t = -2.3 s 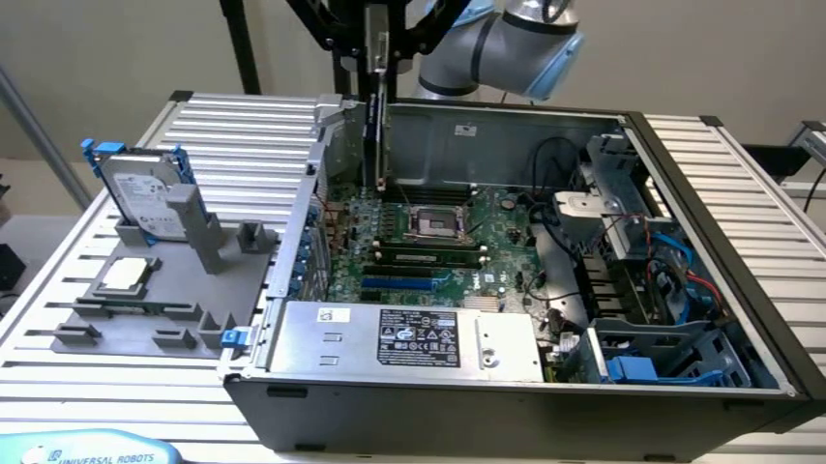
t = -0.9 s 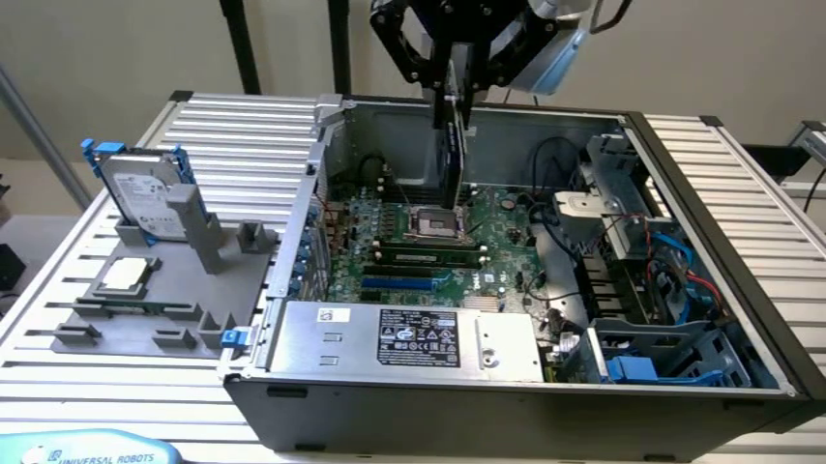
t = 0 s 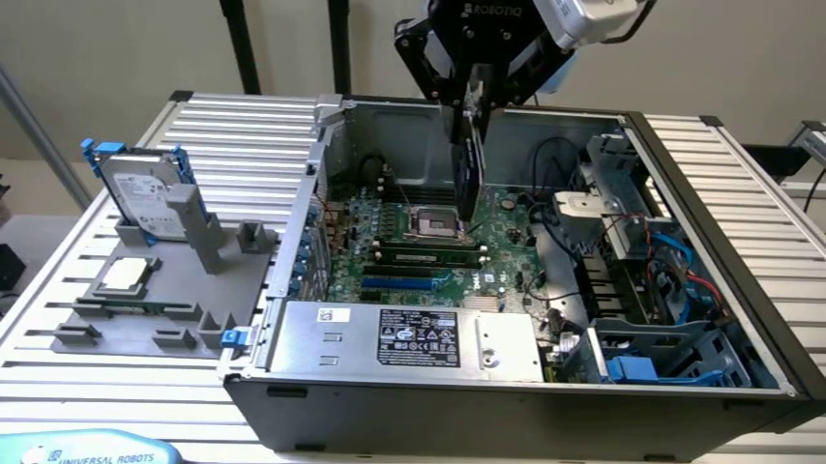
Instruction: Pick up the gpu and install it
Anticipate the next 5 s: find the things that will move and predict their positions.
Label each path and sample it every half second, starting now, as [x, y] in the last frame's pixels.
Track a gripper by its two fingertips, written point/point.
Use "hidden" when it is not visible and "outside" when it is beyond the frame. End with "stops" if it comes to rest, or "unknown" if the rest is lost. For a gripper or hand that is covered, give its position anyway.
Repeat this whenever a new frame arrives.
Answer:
graphics card: [469, 160] [473, 166] [475, 170] [475, 170] [475, 171] [475, 171] [474, 174] [473, 176] [473, 179] stops
black two-finger gripper: [462, 140]/[476, 140] [466, 149]/[480, 149] [469, 153]/[483, 153] [469, 153]/[483, 153] [469, 154]/[483, 154] [469, 155]/[483, 155] [467, 158]/[481, 156] [465, 161]/[479, 158] [464, 164]/[477, 160] [462, 167]/[475, 162] [460, 169]/[472, 165]

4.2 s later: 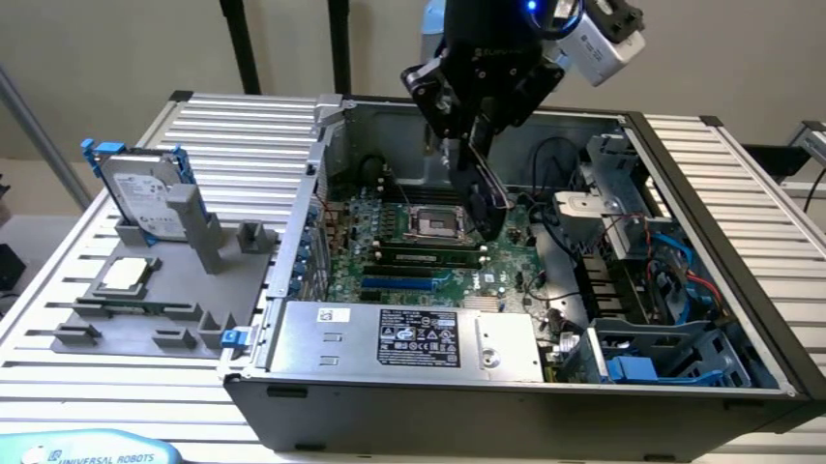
graphics card: [472, 180] [470, 183] [467, 185] [464, 187] [462, 188] [459, 190] [456, 192] [454, 194] [452, 197] [449, 200] [447, 203]
black two-finger gripper: [463, 165]/[476, 161] [461, 168]/[474, 163] [459, 170]/[471, 165] [457, 173]/[468, 168] [455, 176]/[466, 170] [454, 178]/[463, 172] [452, 181]/[460, 175] [451, 184]/[459, 177] [449, 187]/[457, 180] [450, 191]/[457, 183] [452, 194]/[458, 187]

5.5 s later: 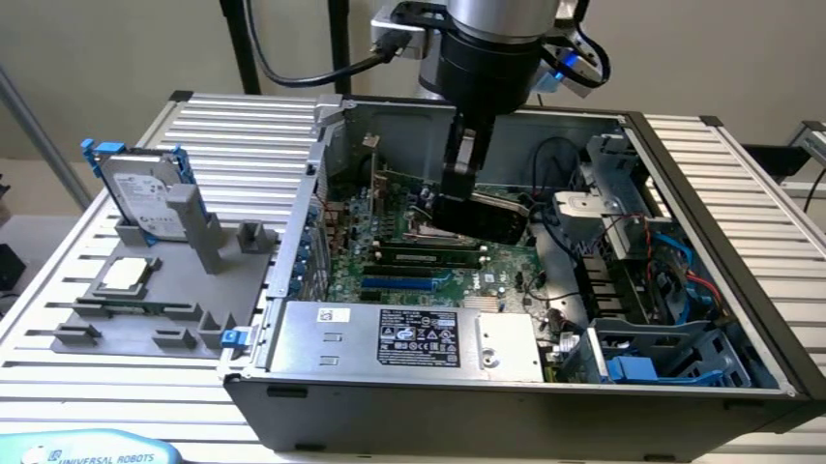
graphics card: [445, 206] [443, 210] [440, 213] [438, 217] [427, 223] [416, 229] [407, 234] [405, 240] [403, 245] [401, 250] [399, 254]
black two-finger gripper: [456, 198]/[460, 191] [455, 202]/[458, 194] [455, 205]/[457, 198] [454, 209]/[456, 201] [441, 215]/[443, 207] [428, 222]/[430, 214] [418, 228]/[419, 221] [415, 236]/[416, 228] [413, 242]/[414, 234] [411, 247]/[413, 240] [410, 253]/[411, 245]

